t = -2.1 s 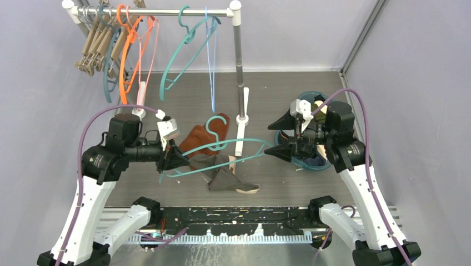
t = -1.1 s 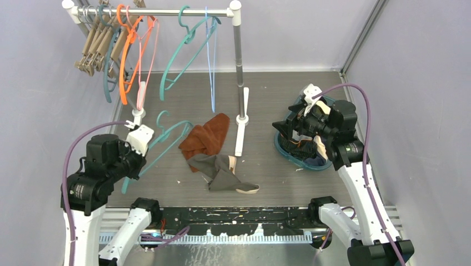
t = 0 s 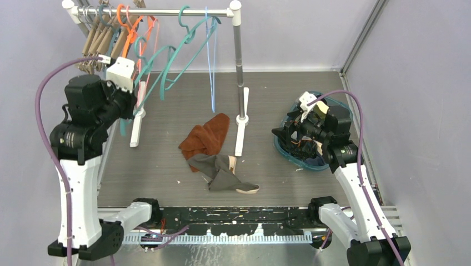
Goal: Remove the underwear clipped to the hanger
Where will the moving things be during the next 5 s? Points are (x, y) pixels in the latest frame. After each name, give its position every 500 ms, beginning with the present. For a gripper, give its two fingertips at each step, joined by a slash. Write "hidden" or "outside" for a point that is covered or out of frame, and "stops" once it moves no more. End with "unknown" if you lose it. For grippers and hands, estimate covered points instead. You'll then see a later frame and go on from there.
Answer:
teal plastic hanger: (146, 83) (151, 62) (156, 48) (158, 49) (157, 50) stops
grey underwear with beige waistband: (223, 173) (223, 173) (223, 173) (223, 173) (223, 173) (223, 173) (223, 173) (223, 173) (223, 173) (223, 173) (230, 166)
robot's left gripper: (132, 97)/(135, 98) (136, 63)/(139, 64) (145, 62)/(147, 62) (145, 66)/(154, 69) (127, 69)/(155, 77) (124, 86)/(154, 95) (132, 121)/(158, 132) (141, 147)/(164, 157) (145, 146)/(167, 155) (147, 142)/(169, 153) (148, 143)/(170, 154)
robot's right gripper: (273, 129)/(287, 114) (272, 131)/(287, 114) (272, 133)/(285, 117) (271, 136)/(283, 119) (269, 140)/(280, 122) (266, 143)/(276, 125) (258, 151)/(265, 132) (245, 173)/(246, 153) (240, 193)/(238, 175) (240, 188)/(240, 187) (240, 174)/(240, 174)

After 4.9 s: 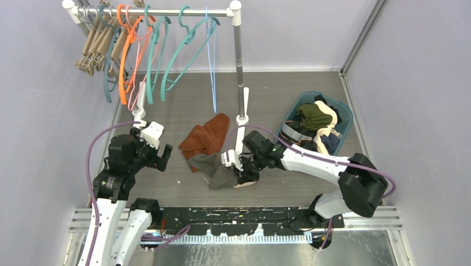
grey underwear with beige waistband: (222, 171) (252, 151) (289, 107) (321, 104) (331, 112) (329, 119) (324, 119) (326, 126) (331, 132) stops
robot's right gripper: (240, 182)/(239, 182) (260, 138)/(260, 137) (302, 99)/(302, 98) (337, 95)/(337, 94) (344, 103)/(344, 103) (321, 107)/(321, 107) (323, 108)/(323, 108) (329, 124)/(329, 124) (325, 132)/(334, 130) (315, 123)/(335, 117) (288, 122)/(305, 110)

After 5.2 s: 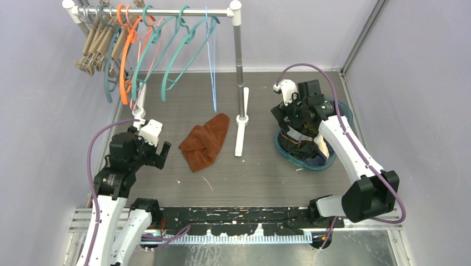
robot's left gripper: (144, 142)/(166, 152) (146, 140)/(168, 149) (145, 128)/(168, 134) (147, 126)/(169, 129) (142, 114)/(166, 117) (140, 116)/(165, 120) (141, 114)/(166, 119) (143, 119)/(167, 124) (137, 120)/(162, 124) stops
robot's right gripper: (281, 126)/(297, 112) (275, 127)/(293, 113) (282, 117)/(303, 110) (292, 117)/(314, 114) (295, 113)/(318, 107) (294, 114)/(318, 106) (292, 119)/(314, 109) stops

